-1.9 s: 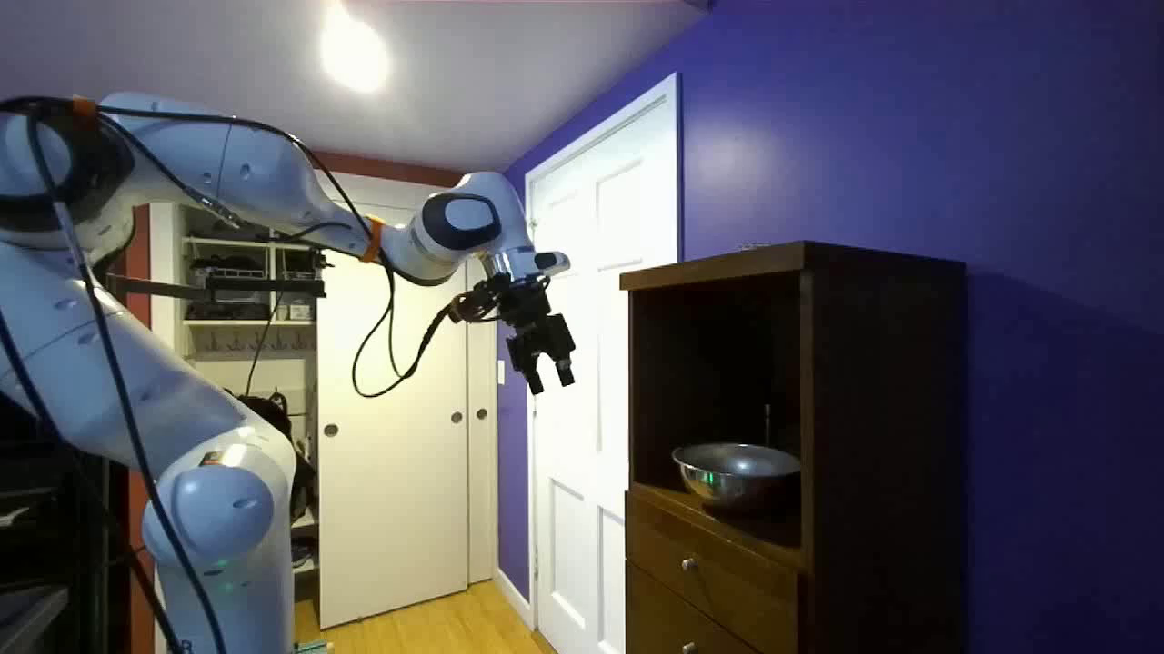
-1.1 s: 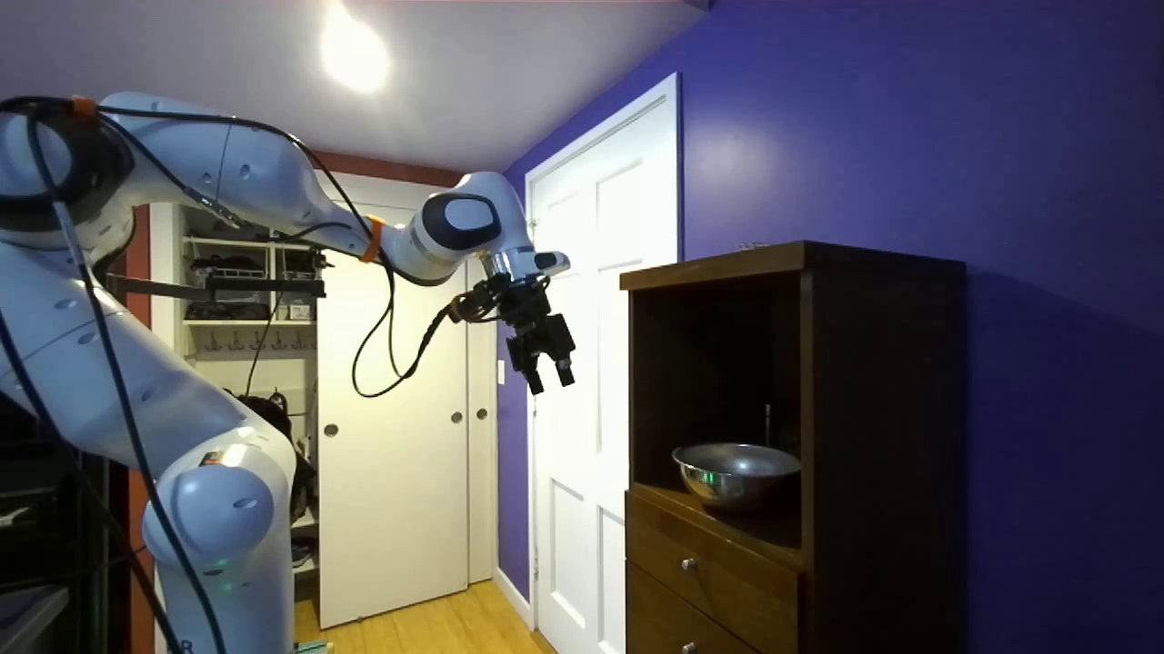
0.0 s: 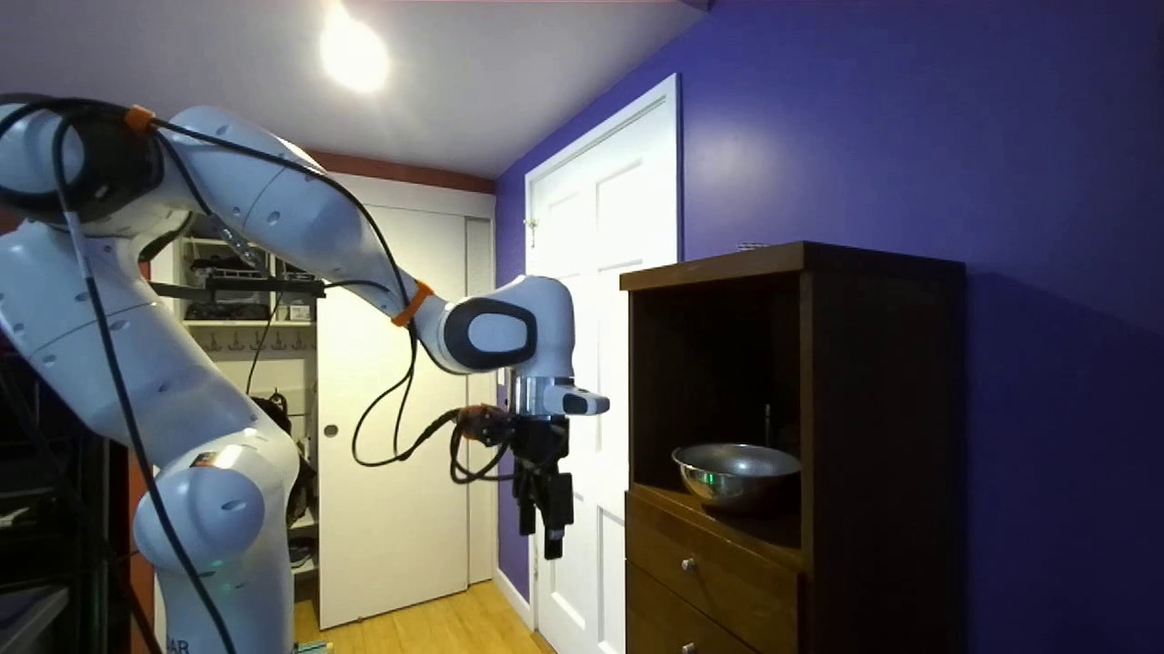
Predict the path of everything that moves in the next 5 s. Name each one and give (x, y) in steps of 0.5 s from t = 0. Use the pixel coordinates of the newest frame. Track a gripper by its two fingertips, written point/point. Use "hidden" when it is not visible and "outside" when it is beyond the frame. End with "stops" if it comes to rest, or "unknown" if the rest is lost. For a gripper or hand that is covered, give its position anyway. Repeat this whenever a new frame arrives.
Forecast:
gripper: (553, 555)/(530, 534) (573, 646)/(550, 609) outside outside outside outside outside outside outside outside outside

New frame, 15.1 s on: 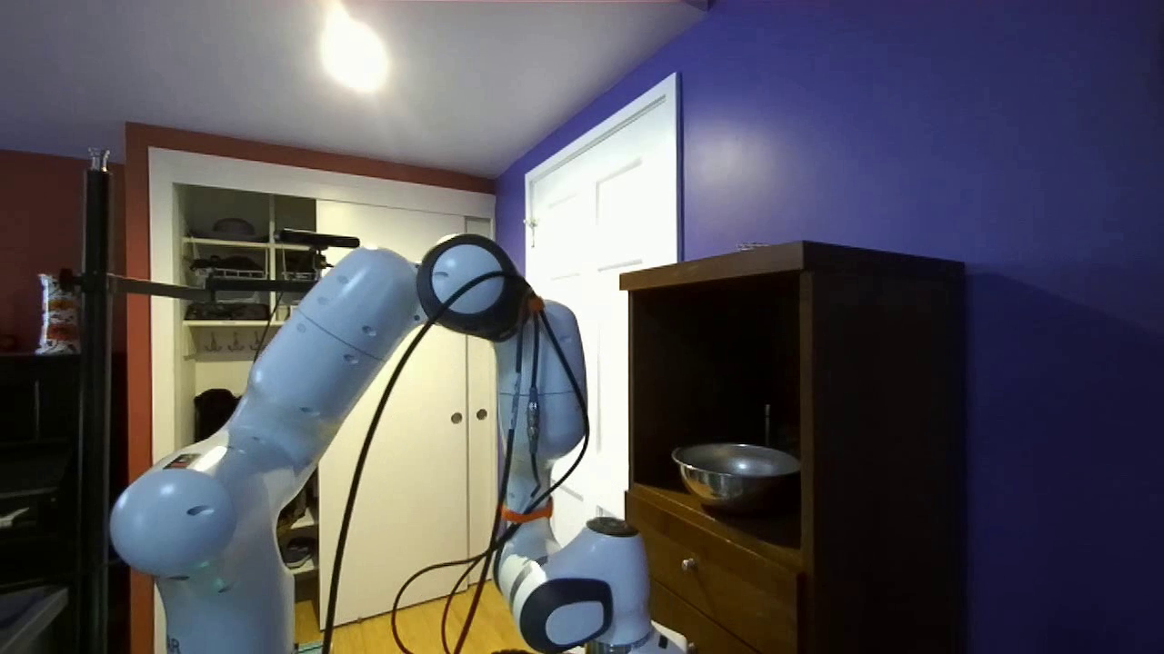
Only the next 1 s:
gripper: outside outside outside/(640, 644)

